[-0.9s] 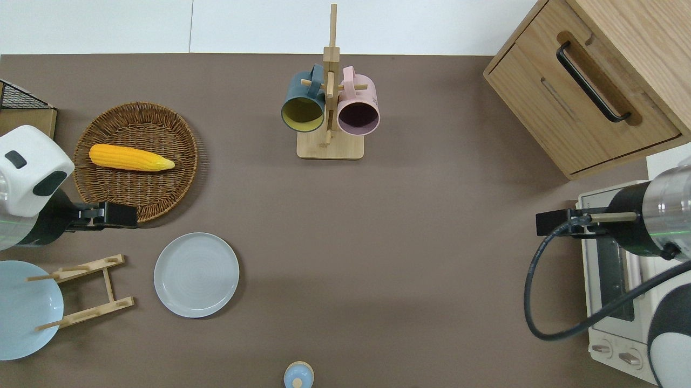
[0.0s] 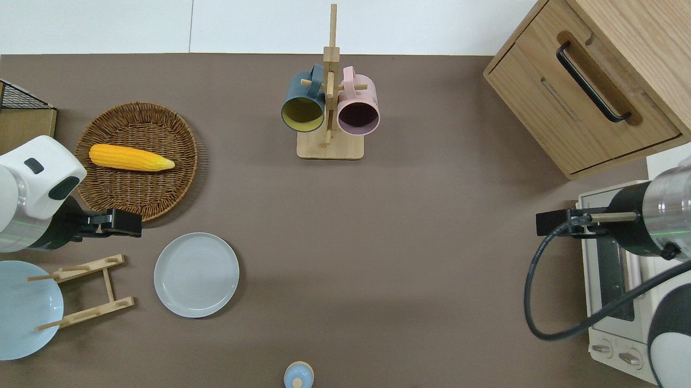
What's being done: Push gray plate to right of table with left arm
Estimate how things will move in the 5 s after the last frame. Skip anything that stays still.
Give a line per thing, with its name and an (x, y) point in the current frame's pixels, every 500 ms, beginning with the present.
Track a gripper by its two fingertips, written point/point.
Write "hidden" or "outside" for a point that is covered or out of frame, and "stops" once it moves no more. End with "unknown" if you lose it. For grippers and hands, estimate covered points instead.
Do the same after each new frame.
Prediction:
gray plate: (197, 275) (197, 275) (197, 275) (197, 275) (197, 275) (197, 275) (197, 275) (200, 277) (206, 280) (255, 280) (324, 287)
robot's left gripper: (139, 232)/(84, 236) (147, 244)/(95, 249) (156, 256)/(108, 262) (158, 269)/(113, 276) (162, 281)/(131, 286) (169, 288)/(142, 294) (170, 289)/(147, 293) (166, 290)/(158, 291) (170, 289)/(169, 289) (218, 290)/(217, 291) (287, 298)/(286, 298)

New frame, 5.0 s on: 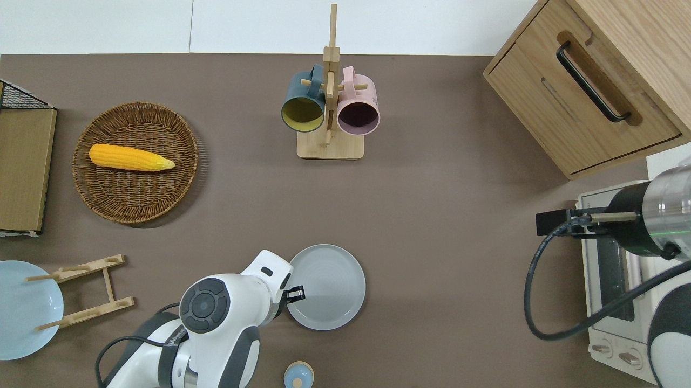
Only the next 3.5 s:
gray plate: (324, 287) (374, 281) (409, 278) (415, 275) stops
robot's left gripper: (287, 298)/(286, 298) (339, 291)/(338, 292) (374, 289)/(373, 289) (386, 283)/(367, 288) (380, 275)/(344, 287) (310, 262)/(270, 273) (244, 236)/(199, 244) (154, 221)/(99, 231)

